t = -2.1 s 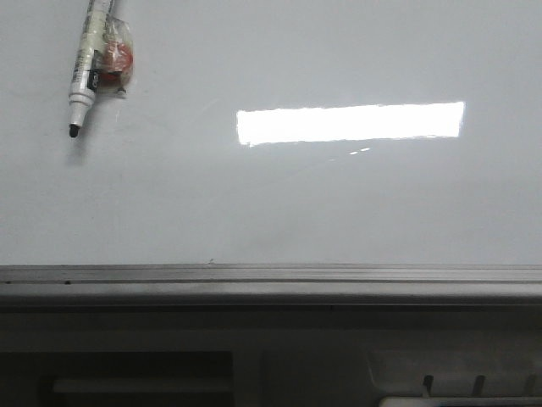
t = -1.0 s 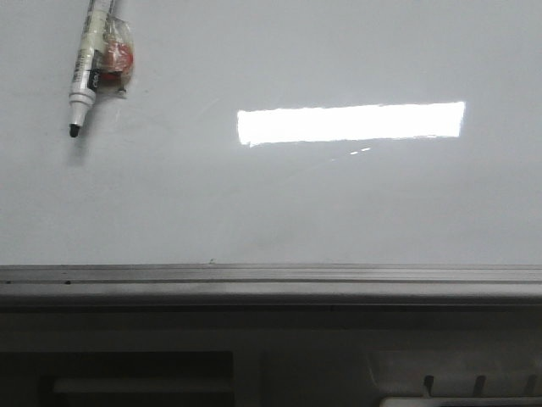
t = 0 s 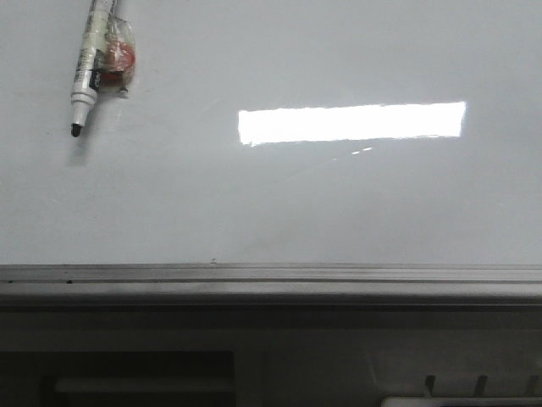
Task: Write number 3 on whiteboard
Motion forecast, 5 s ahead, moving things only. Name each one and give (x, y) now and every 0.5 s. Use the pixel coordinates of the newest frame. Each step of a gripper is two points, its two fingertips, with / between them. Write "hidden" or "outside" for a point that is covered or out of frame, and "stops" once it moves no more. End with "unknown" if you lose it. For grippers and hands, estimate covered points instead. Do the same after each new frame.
white marker with taped red magnet: (94, 56) (94, 56) (94, 56) (71, 37) (20, 2) hidden hidden (22, 5) (106, 5) (210, 4) (263, 24)
left gripper: outside outside (122, 75)/(86, 95) (121, 92)/(93, 103) outside outside outside outside outside outside outside

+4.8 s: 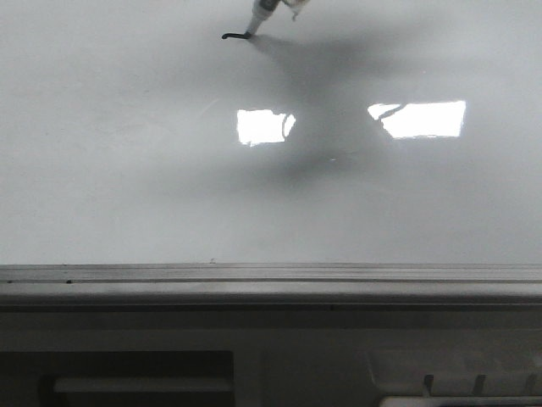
white marker with taped red magnet: (273, 3) (248, 54) (292, 56) (332, 75) (271, 95) hidden hidden hidden hidden hidden (41, 36)
right gripper: outside (226, 53)/(258, 56) (285, 26)/(315, 32) (326, 48)/(357, 56) (258, 72)/(293, 78) outside outside outside outside outside outside

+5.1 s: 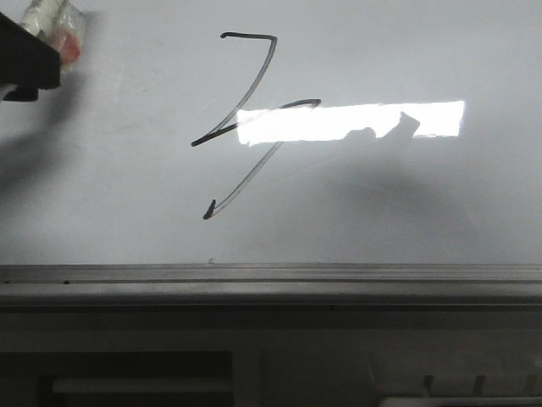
white marker with taped red magnet: (41, 36) (66, 46) (118, 47) (131, 52) stops
left gripper: (58, 71)/(36, 90) (84, 80)/(62, 96) (145, 81)/(122, 96) (174, 82)/(141, 102) (196, 84)/(150, 109) (184, 58)/(119, 95) (173, 39)/(95, 83) outside outside outside outside

